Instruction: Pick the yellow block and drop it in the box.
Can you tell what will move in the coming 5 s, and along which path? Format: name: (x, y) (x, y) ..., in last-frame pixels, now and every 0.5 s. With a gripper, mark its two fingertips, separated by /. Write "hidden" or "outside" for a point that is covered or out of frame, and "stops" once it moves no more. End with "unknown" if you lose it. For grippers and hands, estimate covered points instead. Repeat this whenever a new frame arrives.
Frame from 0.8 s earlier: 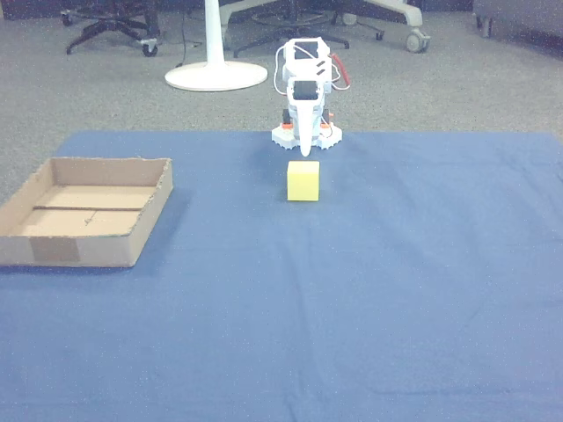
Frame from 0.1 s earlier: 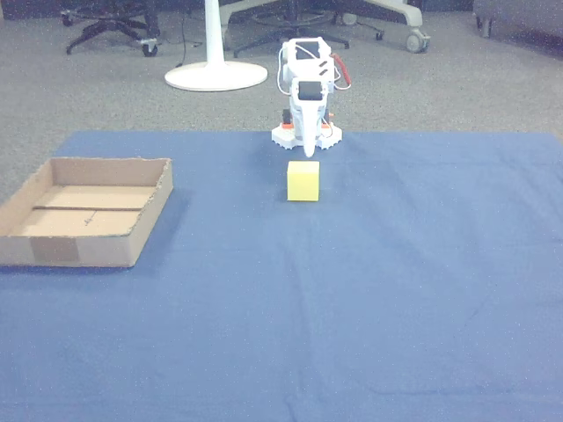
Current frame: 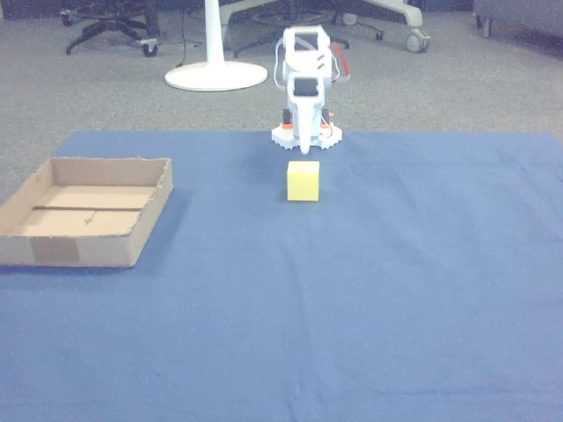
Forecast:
yellow block: (304, 181) (304, 181) (304, 181) (300, 166) (242, 163) (170, 165) (98, 166) (82, 180) (66, 193) stops
white robot gripper: (304, 153)/(304, 150) (289, 160)/(296, 162) (296, 184)/(299, 176) (294, 179)/(297, 169) (230, 174)/(243, 164) (151, 170)/(177, 162) (72, 167)/(110, 160) (173, 143)/(194, 141) (274, 120)/(279, 122) (304, 147)/(304, 145) (293, 155)/(293, 152)

